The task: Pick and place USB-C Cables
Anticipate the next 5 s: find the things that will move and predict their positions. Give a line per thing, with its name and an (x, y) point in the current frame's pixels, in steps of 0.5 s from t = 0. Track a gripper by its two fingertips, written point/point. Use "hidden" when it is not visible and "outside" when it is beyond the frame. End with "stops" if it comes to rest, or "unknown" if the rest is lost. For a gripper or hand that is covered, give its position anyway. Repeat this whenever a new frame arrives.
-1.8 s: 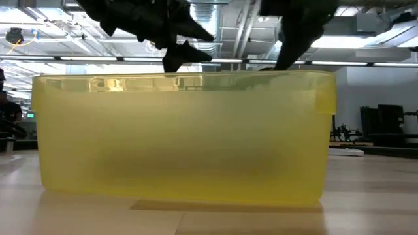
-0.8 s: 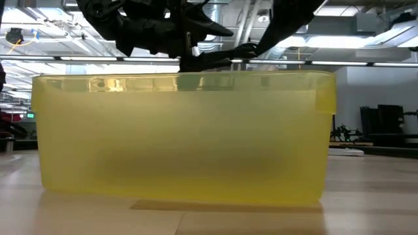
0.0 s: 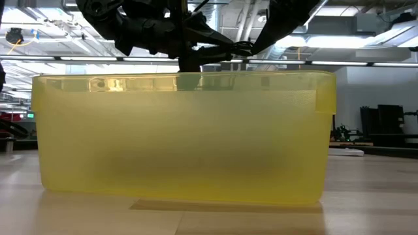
black coiled cable: (223, 51) (219, 43) (193, 15) (166, 4) (169, 24) (193, 72) (186, 120) (182, 163) (182, 172) stops
robot's left gripper: (231, 55)/(231, 45) (230, 54)/(230, 53) (221, 15)/(221, 14) outside (177, 40)/(177, 39) (197, 97)/(197, 96) (187, 142)/(186, 140) (196, 141)/(194, 134) (189, 73)/(179, 62) (146, 36)/(133, 25) outside
robot's right gripper: (253, 56)/(253, 56) (255, 50)/(254, 52) outside outside outside outside outside outside outside outside outside

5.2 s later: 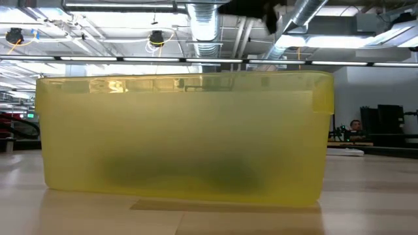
robot's right gripper: (213, 1)/(218, 16) (148, 59)/(165, 74) (112, 106)/(135, 111) (105, 136)/(128, 138) (105, 144)/(128, 147) (112, 150)/(134, 152) (122, 156)/(141, 157) (139, 158)/(142, 158) (146, 146)/(147, 146) (161, 85)/(162, 85) (173, 131)/(182, 132)

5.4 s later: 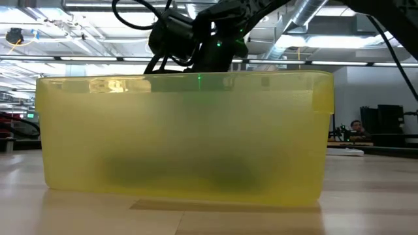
robot's right gripper: (169, 165)/(181, 163) (183, 151)/(184, 151) (213, 22)/(213, 22) outside outside outside outside outside outside outside outside

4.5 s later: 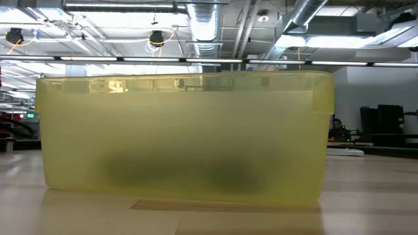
blue braided cable: hidden hidden (175, 12) (189, 35) (189, 89) (178, 135) (176, 160) (175, 164) stops
robot's left gripper: outside outside outside (204, 35)/(204, 35) (208, 95)/(208, 95) (200, 132)/(199, 129) (206, 112)/(204, 87) outside outside (100, 8)/outside (92, 39)/(71, 13)
robot's right gripper: outside outside outside outside outside outside outside outside outside outside (371, 3)/(361, 15)

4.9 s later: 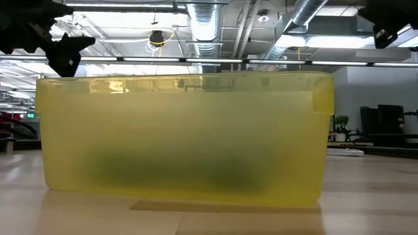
robot's left gripper: (93, 39)/(73, 13) (78, 30)/outside (80, 41)/(50, 15) stops
robot's right gripper: (369, 2)/(359, 13) (376, 18)/(364, 29) (380, 35)/(367, 45) stops

